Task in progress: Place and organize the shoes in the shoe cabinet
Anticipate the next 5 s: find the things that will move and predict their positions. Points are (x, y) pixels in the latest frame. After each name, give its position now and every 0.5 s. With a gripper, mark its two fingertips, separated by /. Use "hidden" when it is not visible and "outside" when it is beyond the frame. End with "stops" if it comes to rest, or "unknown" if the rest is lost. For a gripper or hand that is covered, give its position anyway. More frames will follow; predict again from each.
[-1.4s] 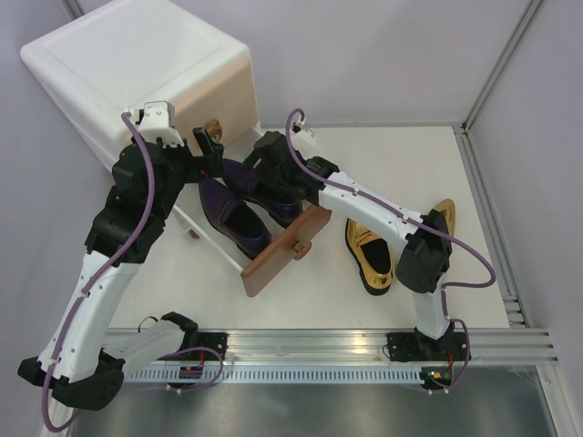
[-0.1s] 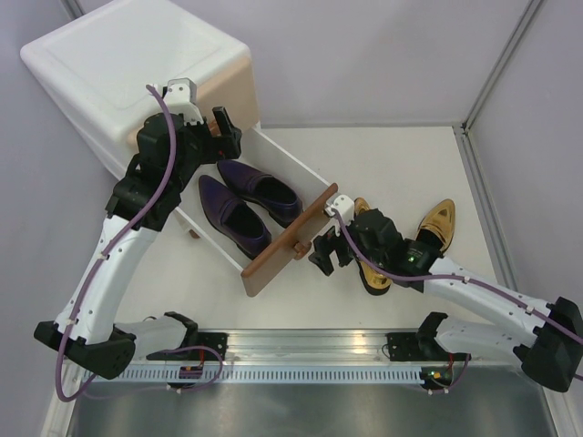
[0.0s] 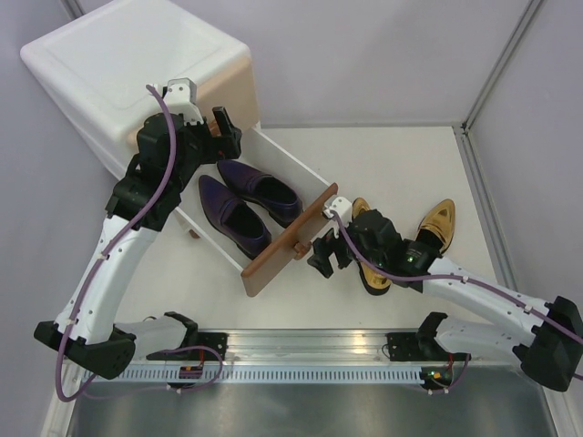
brown-front drawer: (253, 211) (251, 207) (249, 203) (243, 197) (228, 188) (217, 181) (217, 176) stops
purple loafer: (233, 217) (230, 212) (227, 207) (219, 198) (199, 181) (186, 170) hidden hidden hidden hidden hidden
purple loafer: (261, 191) (257, 186) (254, 182) (245, 173) (226, 157) (213, 146) hidden hidden hidden hidden hidden
robot's left gripper: (202, 134)/(239, 131) (202, 134)/(239, 131) (200, 134)/(237, 131) (194, 133)/(232, 130) (192, 134)/(229, 131) (192, 143)/(229, 141) (192, 149)/(229, 147) (195, 144)/(232, 144) (200, 123)/(238, 124) (197, 121)/(236, 125) (205, 123)/(243, 128)
robot's right gripper: (308, 261)/(328, 239) (296, 263)/(310, 245) (290, 246)/(306, 230) (272, 219)/(287, 204) (243, 203)/(258, 189) (219, 179)/(236, 169) (211, 170)/(227, 162) (222, 172)/(243, 162) (287, 155)/(316, 148) (304, 171)/(333, 165) (305, 171)/(334, 165)

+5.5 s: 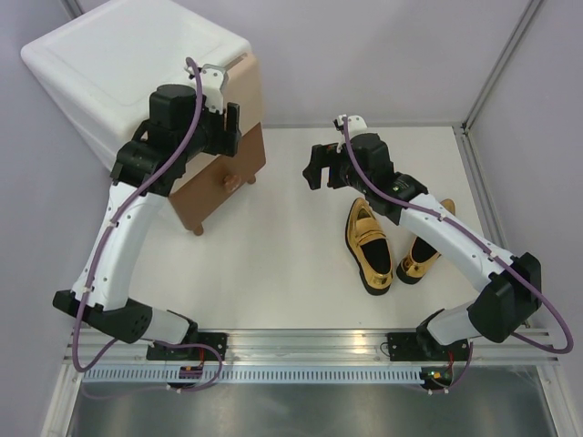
white shoe cabinet: (142, 99) (149, 105) (151, 107) (151, 107) (149, 105) stops
brown-front drawer: (220, 178) (226, 183) (229, 185) (229, 185) (226, 182) stops
beige-front drawer: (208, 124) (215, 128) (218, 130) (217, 130) (220, 130) (223, 132) (225, 134) (226, 136) stops
robot's left gripper: (215, 129)/(241, 136) (233, 136)/(254, 146) (235, 136)/(256, 145) (235, 137)/(257, 145) (240, 134)/(260, 140) (243, 140)/(269, 151) (243, 140)/(273, 154) (249, 146)/(284, 162) (249, 146)/(285, 165) (250, 141)/(284, 167) (251, 124)/(287, 152)
robot's right gripper: (306, 172)/(334, 166) (305, 172)/(334, 166) (291, 171)/(316, 165) (254, 164)/(276, 164) (238, 163)/(257, 166) (253, 172)/(273, 177) (282, 165)/(306, 164) (288, 173)/(313, 172) (290, 174)/(315, 173) stops

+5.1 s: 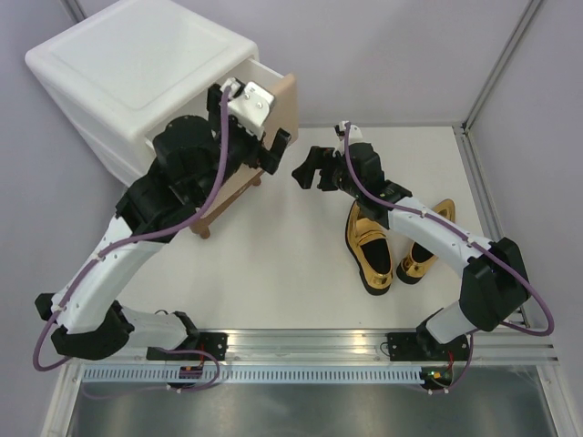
beige-front drawer: (229, 137) (229, 137) (229, 137) (233, 140) (239, 144) (241, 145) (243, 146) (244, 146) (251, 151) stops
robot's left gripper: (248, 105)/(287, 132) (208, 82)/(252, 99) (220, 107)/(256, 121) (249, 123)/(276, 137) (275, 129)/(293, 141) (288, 128)/(307, 142) (268, 124)/(296, 134) (294, 140)/(316, 151) (314, 152)/(331, 166) (303, 127)/(326, 143) (263, 96)/(299, 107)
robot's right gripper: (295, 173)/(320, 172) (300, 177)/(326, 173) (301, 178)/(327, 175) (306, 178)/(332, 174) (323, 183)/(350, 180) (343, 184)/(373, 184) (345, 188)/(375, 188) (346, 189)/(377, 189) (350, 195)/(380, 195) (359, 210)/(390, 209) (371, 238)/(398, 239)

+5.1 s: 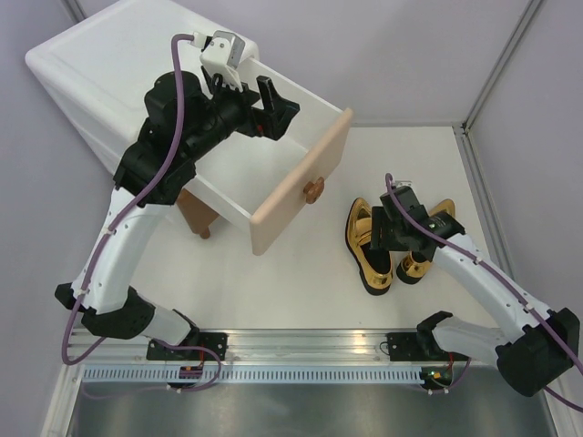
gold loafer: (369, 247) (369, 247) (371, 242) (407, 156) (406, 69) (372, 54) (321, 74) (271, 94) (255, 105) (251, 123) (248, 134)
robot's left gripper: (261, 95)/(297, 105) (257, 95)/(294, 105) (260, 97)/(296, 108) (262, 98)/(298, 109) (255, 95)/(292, 105) (246, 95)/(284, 105) (215, 89)/(257, 97) (185, 77)/(232, 80) (179, 75)/(226, 78) (192, 76)/(239, 82) (203, 82)/(248, 91)
robot's right gripper: (374, 243)/(397, 243) (381, 263)/(392, 263) (388, 260)/(388, 260) (420, 181)/(420, 181) (421, 97)/(421, 97) (388, 43)/(388, 43) (299, 86)/(299, 86) (278, 131)/(278, 131) (279, 135)/(279, 135) (274, 139)/(275, 139) (271, 140)/(271, 140)

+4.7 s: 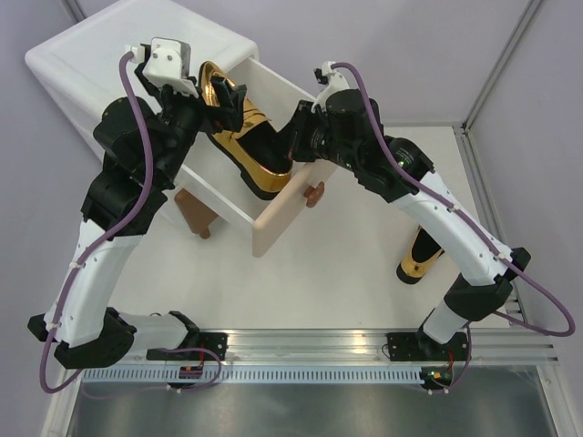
gold loafer: (247, 135) (249, 134) (249, 159) (252, 170) (253, 172) (253, 172) (254, 171) (255, 168) (249, 162) (239, 165) (235, 175)
robot's left gripper: (198, 78)/(244, 85) (205, 86)/(250, 95) (208, 87)/(252, 95) (220, 101)/(261, 118) (252, 134)/(281, 157) (248, 143)/(274, 168) (242, 145)/(266, 168) (250, 150)/(253, 153) (234, 144)/(234, 144) (225, 147)/(225, 147) (221, 160)/(221, 160)
robot's right gripper: (271, 140)/(273, 140) (277, 139)/(277, 139) (273, 132)/(279, 134) (273, 114)/(288, 116) (337, 104)/(369, 109) (365, 113)/(396, 121) (371, 117)/(399, 126) (373, 122)/(399, 133) (373, 125)/(397, 137) (375, 127)/(397, 139) (377, 129)/(399, 142)

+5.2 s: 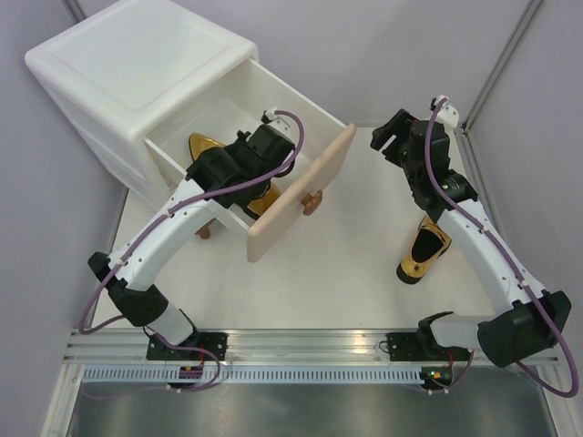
gold loafer: (428, 241) (428, 241) (428, 241) (428, 241) (428, 241) (428, 241) (428, 241) (435, 236) (448, 151) (432, 65) (375, 32)
robot's left gripper: (223, 162)/(223, 162) (216, 158)/(230, 169) (213, 129)/(251, 149) (240, 108)/(281, 125) (239, 118)/(278, 132) (238, 121)/(277, 134) (236, 122)/(274, 135) (235, 121)/(274, 134) (235, 117)/(274, 129) (228, 112)/(268, 123) (225, 116)/(264, 126)
robot's right gripper: (377, 131)/(399, 144) (378, 131)/(400, 144) (383, 121)/(413, 135) (404, 149)/(433, 167) (417, 193)/(443, 214) (414, 231)/(437, 248) (410, 248)/(420, 255) (418, 239)/(418, 239) (430, 166)/(430, 166) (424, 81)/(424, 81) (367, 50)/(367, 50)

